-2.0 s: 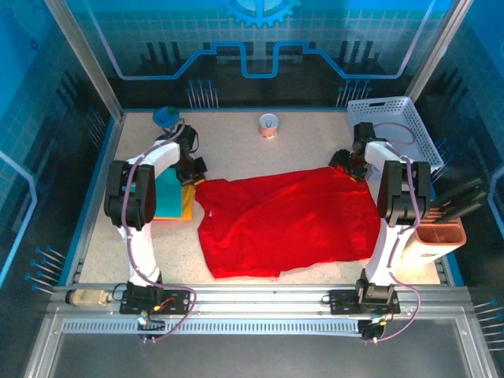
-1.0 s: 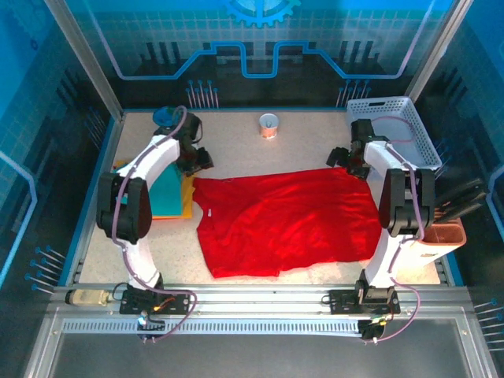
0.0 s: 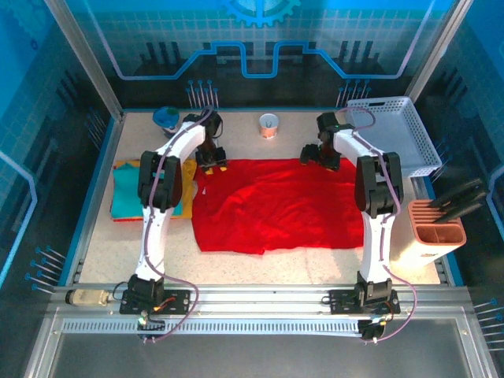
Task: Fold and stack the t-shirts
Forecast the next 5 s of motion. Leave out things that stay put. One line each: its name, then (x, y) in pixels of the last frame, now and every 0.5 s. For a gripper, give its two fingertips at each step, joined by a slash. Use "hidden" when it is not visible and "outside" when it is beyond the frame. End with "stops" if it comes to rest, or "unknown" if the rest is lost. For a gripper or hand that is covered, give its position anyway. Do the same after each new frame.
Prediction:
red t-shirt: (280, 205) (280, 202) (280, 201) (280, 201) (280, 201) (280, 201) (280, 198) (283, 187) stops
robot's left gripper: (212, 173)/(222, 171) (212, 167)/(224, 165) (199, 215)/(215, 211) (191, 248)/(206, 240) (196, 247)/(209, 240) (200, 244)/(204, 241) (213, 216)/(213, 216) (224, 177)/(228, 175) (216, 209)/(224, 204) (223, 211)/(230, 208) (229, 203)/(229, 202)
robot's right gripper: (305, 164)/(326, 169) (308, 162)/(333, 168) (324, 200)/(350, 210) (347, 228)/(367, 242) (349, 235)/(365, 246) (356, 234)/(359, 236) (357, 220)/(357, 221) (352, 200)/(352, 200) (347, 197)/(348, 197) stops

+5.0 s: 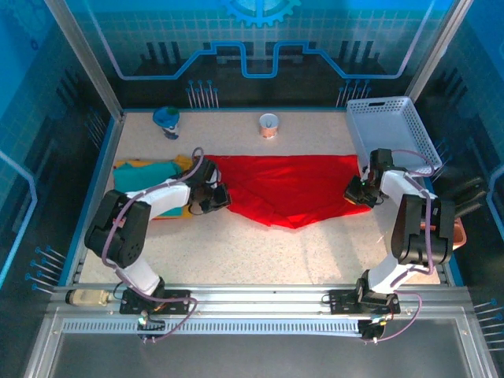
red t-shirt: (283, 187) (284, 187) (287, 185) (286, 185) (286, 185) (286, 185) (283, 187) (274, 194) (270, 199) stops
robot's left gripper: (229, 204)/(229, 204) (231, 196)/(231, 196) (237, 184)/(241, 182) (227, 192)/(237, 188) (235, 219)/(245, 214) (244, 213)/(249, 210) (244, 209)/(246, 208) (238, 239)/(238, 239) (222, 270)/(230, 268) (209, 273)/(222, 269) (205, 278)/(219, 272)
robot's right gripper: (347, 198)/(347, 198) (346, 199)/(346, 199) (346, 199)/(346, 199) (345, 199)/(346, 199) (345, 199)/(346, 199) (345, 199)/(345, 199) (345, 200)/(346, 200) (348, 200)/(348, 200) (349, 203)/(349, 203) (349, 205)/(349, 205) (349, 210)/(350, 210)

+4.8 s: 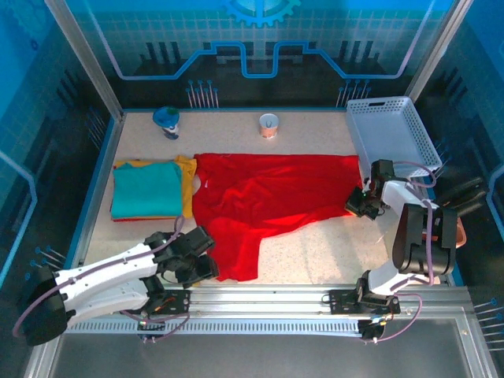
red t-shirt: (268, 200) (268, 200) (268, 201) (269, 201) (269, 202) (269, 203) (272, 201) (277, 190) (279, 185) stops
robot's left gripper: (199, 282)/(213, 277) (212, 273)/(221, 269) (213, 269)/(217, 268) (215, 268)/(215, 268) (214, 269)/(214, 269) (210, 272)/(211, 272) (213, 249)/(213, 249) (213, 194)/(213, 193) (212, 167)/(212, 167) (212, 163)/(212, 163) (203, 151)/(210, 147)
robot's right gripper: (349, 210)/(349, 210) (350, 210)/(351, 211) (354, 207)/(362, 213) (353, 206)/(360, 212) (356, 208)/(356, 209) (362, 211)/(363, 212) (364, 217)/(365, 217) (363, 199)/(363, 199) (359, 185)/(360, 186) (357, 184)/(357, 184) (344, 173)/(363, 187)

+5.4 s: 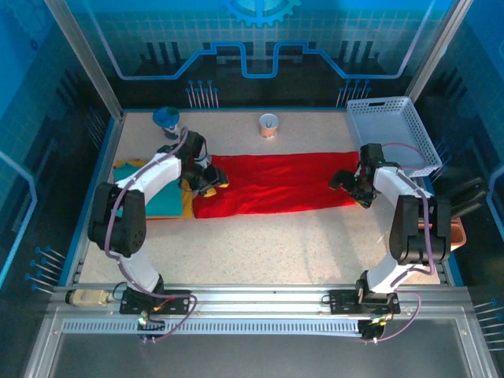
red t-shirt: (280, 183) (280, 183) (280, 183) (280, 183) (280, 183) (280, 183) (280, 183) (280, 183) (279, 184) (274, 194) (268, 207)
robot's left gripper: (215, 192)/(225, 186) (218, 194)/(228, 186) (223, 193)/(227, 189) (230, 171)/(230, 171) (237, 155)/(244, 154) (219, 175)/(230, 175) (223, 198)/(236, 195) (226, 193)/(238, 190) (227, 192)/(238, 190) (229, 187)/(239, 185) (239, 175)/(248, 173)
robot's right gripper: (333, 187)/(354, 200) (332, 190)/(353, 203) (333, 189)/(353, 202) (336, 189)/(356, 202) (336, 189)/(358, 202) (332, 174)/(356, 186) (319, 160)/(342, 168) (315, 170)/(337, 172) (312, 174)/(328, 175) (291, 199)/(307, 199) (257, 230)/(276, 232)

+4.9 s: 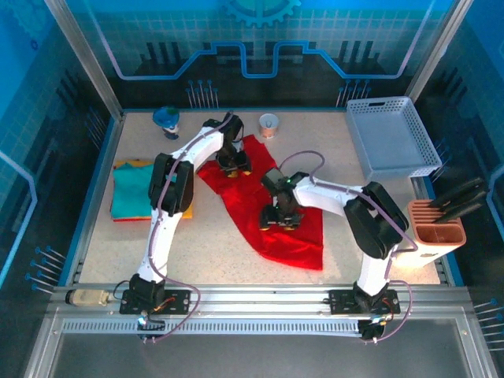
red t-shirt: (268, 207) (267, 208) (267, 210) (269, 209) (276, 205) (287, 204) (299, 203) stops
robot's left gripper: (237, 177)/(247, 175) (234, 167)/(244, 164) (201, 191)/(214, 187) (198, 222)/(211, 217) (202, 221)/(215, 217) (217, 223)/(229, 220) (251, 245)/(263, 244) (269, 273)/(282, 272) (280, 273)/(290, 272) (281, 273)/(288, 272) (277, 274)/(278, 274)
robot's right gripper: (266, 228)/(284, 228) (247, 197)/(269, 197) (248, 176)/(268, 171) (234, 172)/(252, 166) (257, 153)/(275, 153) (283, 152)/(301, 158) (297, 155)/(322, 162) (318, 196)/(343, 205) (326, 222)/(345, 231) (328, 243)/(341, 249) (333, 244)/(333, 244)

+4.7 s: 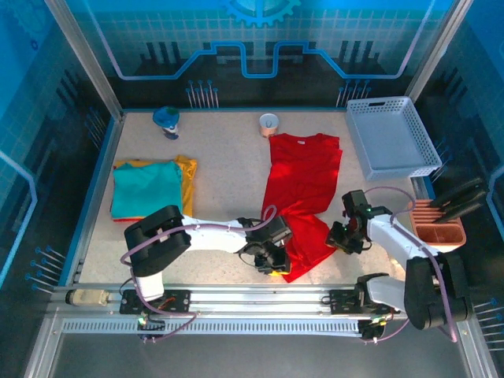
red t-shirt: (302, 202) (300, 204) (301, 209) (302, 207) (302, 195) (302, 193) (302, 190) stops
robot's left gripper: (281, 273)/(286, 273) (273, 274)/(274, 274) (267, 274)/(269, 274) (269, 268)/(271, 268) (273, 234)/(273, 234) (276, 209)/(276, 209) (271, 192)/(277, 190) (252, 193)/(261, 189) (253, 237)/(264, 234) (264, 235)/(274, 231) (269, 230)/(272, 229)
robot's right gripper: (330, 244)/(337, 248) (331, 248)/(332, 249) (335, 261)/(336, 261) (342, 259)/(343, 259) (338, 235)/(338, 236) (336, 212)/(336, 212) (329, 191)/(333, 196) (320, 174)/(338, 190) (327, 220)/(345, 233) (326, 228)/(340, 238) (327, 230)/(333, 234)

